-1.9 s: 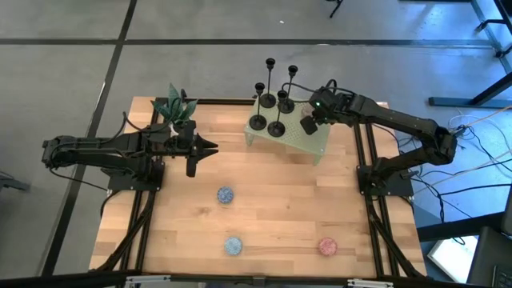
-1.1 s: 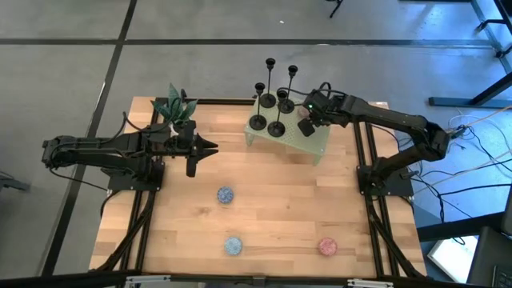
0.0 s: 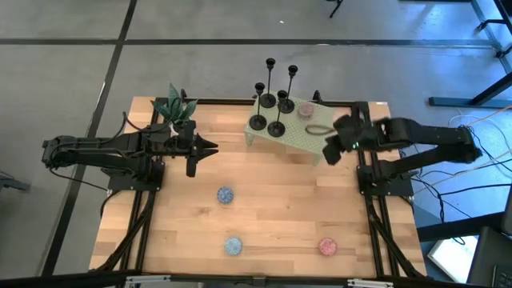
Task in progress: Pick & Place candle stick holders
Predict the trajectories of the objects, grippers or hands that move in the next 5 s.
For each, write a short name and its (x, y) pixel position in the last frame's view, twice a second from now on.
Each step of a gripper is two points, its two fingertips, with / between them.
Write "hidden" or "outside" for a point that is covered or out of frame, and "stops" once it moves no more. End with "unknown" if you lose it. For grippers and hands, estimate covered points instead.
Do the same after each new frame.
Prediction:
robot's left gripper: (218, 146)/(218, 150) (218, 148)/(218, 152) (220, 151)/(220, 155) (223, 155)/(223, 160) (228, 160)/(228, 169) (230, 185)/(225, 198) stops
robot's right gripper: (326, 140)/(326, 139) (296, 177)/(296, 176) (282, 182)/(283, 175) (283, 208)/(281, 192) (284, 210)/(281, 193) (283, 207)/(281, 190) (282, 205)/(280, 188) (285, 208)/(284, 191) (297, 232)/(291, 215) (296, 218)/(297, 201) (298, 229)/(299, 209)

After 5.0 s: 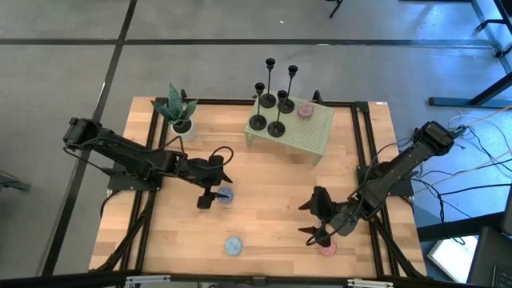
pink patterned candle tin: (327, 246) (327, 246) (327, 246) (328, 248) (328, 249) (323, 243) (314, 235) (314, 212) (315, 187) (314, 169) (313, 153)
robot's right gripper: (298, 229)/(299, 209) (302, 225)/(304, 204) (328, 249)/(327, 228) (330, 257)/(329, 235) (327, 257)/(328, 235) (324, 252)/(325, 233) (310, 242)/(314, 226) (296, 228)/(302, 213) (305, 198)/(312, 182) (314, 167)/(319, 150) (315, 155)/(319, 138)

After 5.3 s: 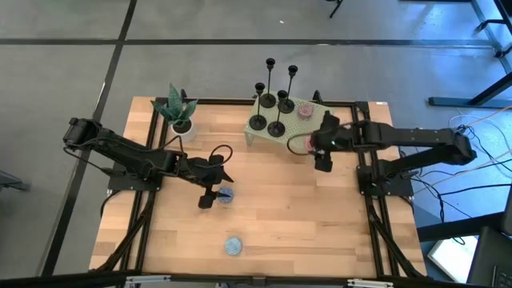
pink patterned candle tin: (312, 143) (309, 138) (305, 133) (304, 131) (303, 131) stops
robot's right gripper: (309, 151)/(312, 135) (303, 141)/(306, 126) (301, 140)/(306, 123) (303, 137)/(308, 120) (314, 144)/(315, 140) (309, 134)/(309, 134) (307, 133)/(307, 133) (307, 133)/(307, 133) (307, 166)/(307, 166) (299, 180)/(299, 180) (290, 176)/(290, 175)

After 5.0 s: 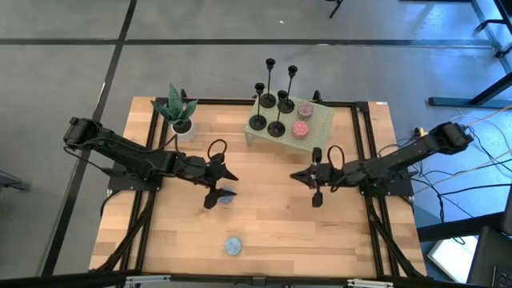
robot's left gripper: (238, 180)/(237, 194) (238, 179)/(237, 193) (233, 180)/(233, 193) (228, 188)/(229, 201) (227, 187)/(228, 200) (230, 185)/(231, 200) (224, 184)/(227, 198) (229, 189)/(231, 203) stops
robot's right gripper: (290, 176)/(290, 175) (287, 184)/(287, 172) (282, 193)/(281, 174) stops

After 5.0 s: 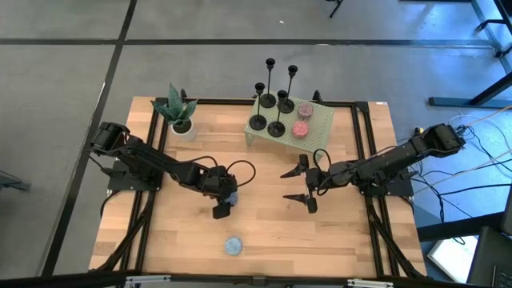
dark blue patterned candle tin: (230, 198) (230, 200) (231, 199) (251, 192) (260, 187) (266, 184) (267, 183) (266, 183) (268, 185) (271, 184) (286, 178)
robot's left gripper: (232, 189)/(233, 205) (231, 192)/(233, 208) (233, 191)/(234, 206) (255, 184)/(256, 200) (264, 176)/(265, 193) (268, 176)/(269, 193) (269, 174)/(270, 191) (269, 173)/(270, 191) (270, 173)/(271, 192) (262, 172)/(265, 193) (247, 174)/(252, 194)
robot's right gripper: (283, 196)/(280, 178) (283, 196)/(280, 178) (282, 195)/(281, 179) (274, 192)/(277, 182) (272, 188)/(275, 183) (268, 186)/(270, 180) (267, 182)/(270, 177) (267, 182)/(270, 178) (268, 183)/(270, 178) (269, 185)/(270, 180) (286, 178)/(287, 173)

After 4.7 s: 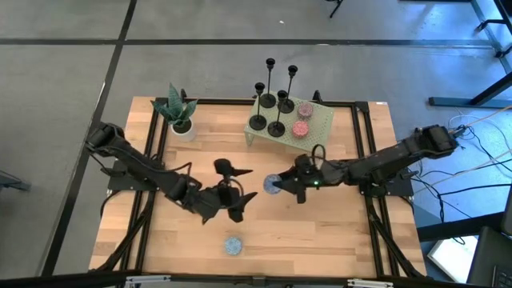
dark blue patterned candle tin: (273, 184) (297, 169) (325, 147) (333, 130) (328, 127) (325, 123) stops
robot's right gripper: (272, 184)/(273, 178) (296, 174)/(297, 170) (326, 145)/(330, 144) (334, 128)/(339, 128) (328, 125)/(333, 125) (323, 120)/(328, 120) (321, 118)/(326, 118) (319, 120)/(325, 118) (320, 119)/(326, 117) stops

